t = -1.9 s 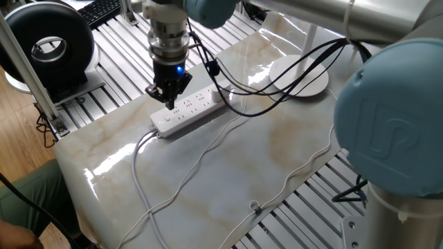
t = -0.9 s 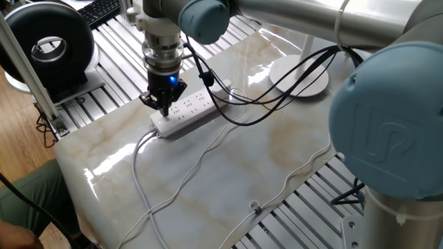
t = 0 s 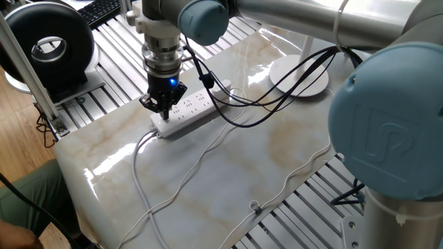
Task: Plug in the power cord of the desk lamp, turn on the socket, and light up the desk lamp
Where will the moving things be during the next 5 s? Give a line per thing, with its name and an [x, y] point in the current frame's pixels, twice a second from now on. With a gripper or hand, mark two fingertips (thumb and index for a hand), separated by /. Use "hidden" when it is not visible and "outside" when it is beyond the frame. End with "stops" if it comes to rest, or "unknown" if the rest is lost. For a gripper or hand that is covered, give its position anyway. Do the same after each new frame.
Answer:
gripper: [163, 117]/[164, 117] [163, 117]/[163, 117] [163, 117]/[164, 117] [163, 117]/[164, 117] [163, 116]/[163, 116] [167, 112]/[168, 112] [158, 114]/[176, 107] [151, 119]/[174, 112] [152, 122]/[175, 115] [155, 122]/[177, 115] [161, 120]/[181, 112]

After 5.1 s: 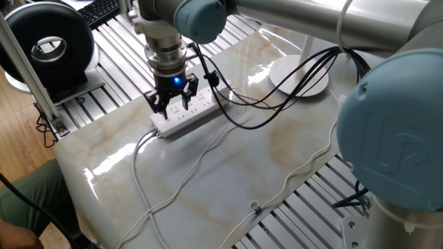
gripper: [165, 117]/[184, 109] [167, 115]/[186, 106] [167, 115]/[185, 105] [168, 115]/[187, 105] [168, 115]/[186, 105] [167, 116]/[186, 106] [167, 117]/[186, 107] [177, 113]/[183, 109] [183, 112]/[183, 112] [186, 112]/[187, 112] [181, 113]/[181, 113]

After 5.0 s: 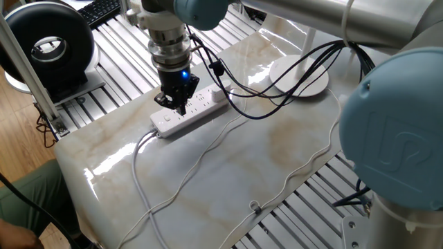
human hand on the right: outside outside [64, 180]/[91, 157] [68, 182]/[94, 159] [72, 185]/[98, 161] [71, 186]/[94, 163] [51, 184]/[62, 170] outside outside outside outside
human hand on the left: outside outside outside outside outside [14, 212]/[21, 200] [21, 204]/[31, 191] [29, 199]/[40, 187] [34, 198]/[45, 186] stops
gripper: [181, 113]/[182, 113] [172, 113]/[173, 113] [165, 113]/[165, 113] [165, 112]/[165, 112] [165, 114]/[166, 113] [166, 115]/[166, 114] [162, 113]/[162, 112] [159, 106]/[160, 106] [161, 107]/[162, 107] [162, 110]/[163, 110] [164, 112]/[164, 112]

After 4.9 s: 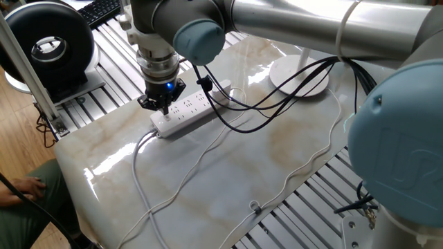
gripper: [163, 112]/[164, 112] [164, 113]/[164, 113] [164, 114]/[165, 114] [165, 115]/[165, 114] [165, 116]/[166, 115] [166, 114]/[166, 114] [163, 111]/[163, 111] [158, 104]/[159, 104] [156, 104]/[156, 104] [159, 107]/[159, 107] [160, 109]/[161, 109]

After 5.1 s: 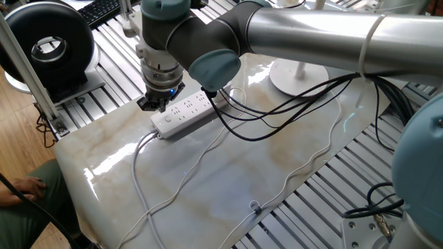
gripper: [160, 110]/[161, 109] [162, 111]/[162, 111] [163, 113]/[163, 113] [164, 115]/[164, 115] [166, 117]/[166, 117] [166, 117]/[166, 117] [166, 116]/[166, 116] [165, 115]/[165, 115] [164, 114]/[164, 114] [165, 117]/[165, 117] [168, 117]/[168, 117]

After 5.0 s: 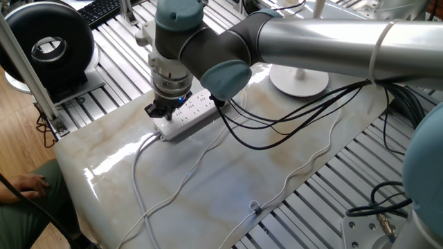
human hand on the right: outside outside outside [44, 210]/[60, 201] [110, 168]/[134, 158] [114, 165]/[137, 156] stops

